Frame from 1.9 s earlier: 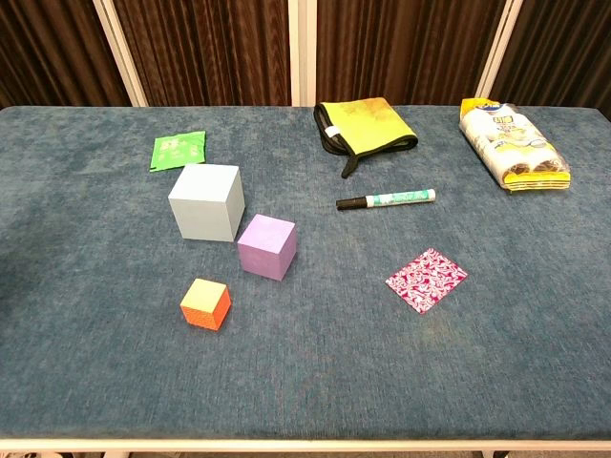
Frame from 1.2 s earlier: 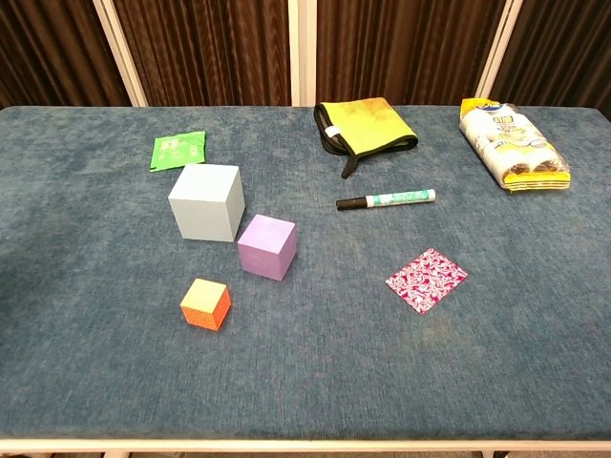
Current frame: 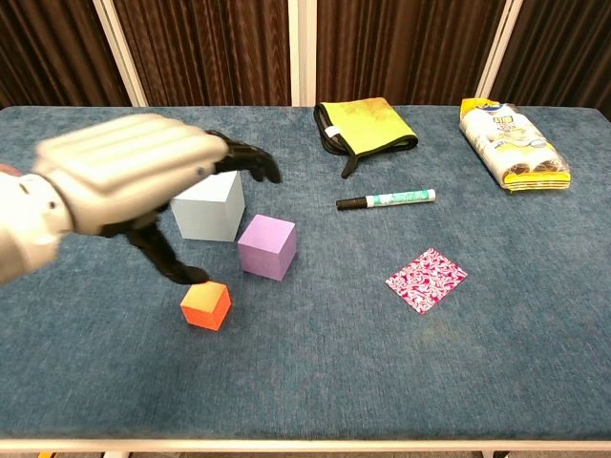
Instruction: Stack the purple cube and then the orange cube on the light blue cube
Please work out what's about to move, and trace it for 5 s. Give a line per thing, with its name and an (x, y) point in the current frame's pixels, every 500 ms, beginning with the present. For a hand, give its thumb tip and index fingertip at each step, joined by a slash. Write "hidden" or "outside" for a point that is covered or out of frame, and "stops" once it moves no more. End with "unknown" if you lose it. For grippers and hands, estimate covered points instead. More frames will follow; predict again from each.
purple cube: (267, 247) (267, 247) (267, 247) (267, 247) (267, 248) (278, 244) (267, 181) (235, 158) (217, 153) (216, 158) (212, 158)
robot hand: (206, 277)/(278, 180) (244, 283)/(310, 203) (257, 281)/(323, 209) (262, 275)/(323, 212) (266, 265)/(316, 218) (277, 259)/(322, 214) (269, 197)/(313, 149) (241, 169)/(280, 124) (224, 163)/(261, 121) (221, 169)/(259, 127) (218, 167)/(254, 126)

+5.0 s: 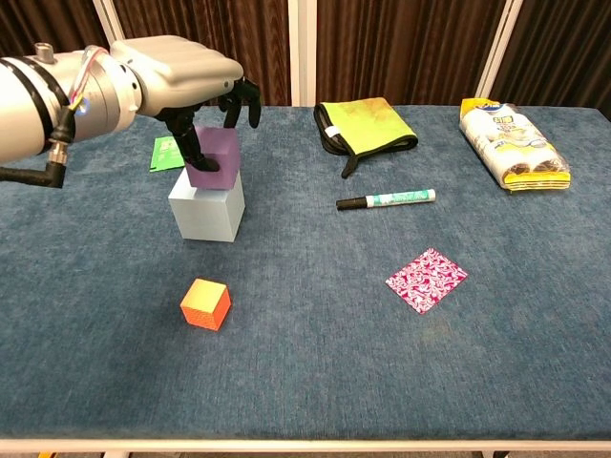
purple cube: (212, 158) (211, 162) (207, 164) (205, 166) stops
robot hand: (218, 167)/(254, 126) (216, 172)/(254, 131) (210, 173)/(249, 132) (205, 183)/(251, 133) (194, 164)/(255, 84) (97, 93)/(157, 12) (0, 202)/(63, 154) (81, 309)/(141, 249) (137, 318)/(190, 262) (178, 322)/(225, 272) (187, 325)/(232, 277)

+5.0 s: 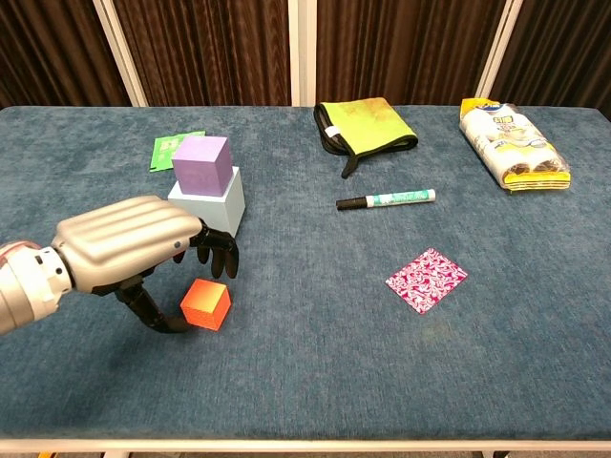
orange cube: (205, 304) (205, 304) (194, 295) (124, 247) (84, 145) (142, 116) (176, 117) (194, 119) (201, 123) (201, 130) (198, 134)
robot hand: (187, 325)/(232, 277) (202, 328)/(243, 281) (199, 313)/(234, 272) (130, 262)/(167, 224) (93, 162)/(129, 127) (150, 133)/(188, 101) (183, 132)/(221, 99) (201, 132)/(237, 100) (208, 135)/(240, 105) (206, 141)/(239, 111) (204, 144)/(237, 115)

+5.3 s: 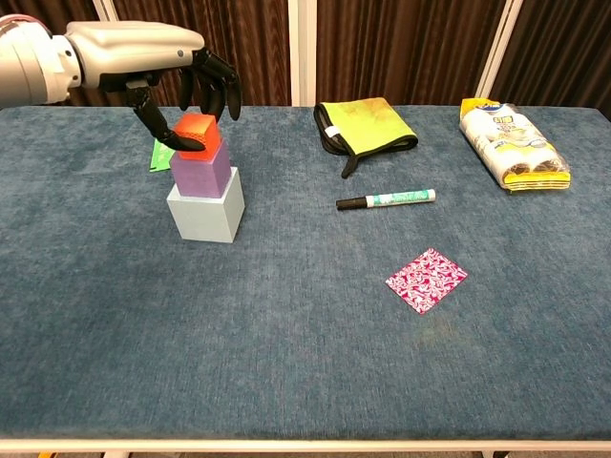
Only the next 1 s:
robot hand: (203, 148)/(235, 118) (167, 154)/(238, 81) (57, 14)/(119, 0)

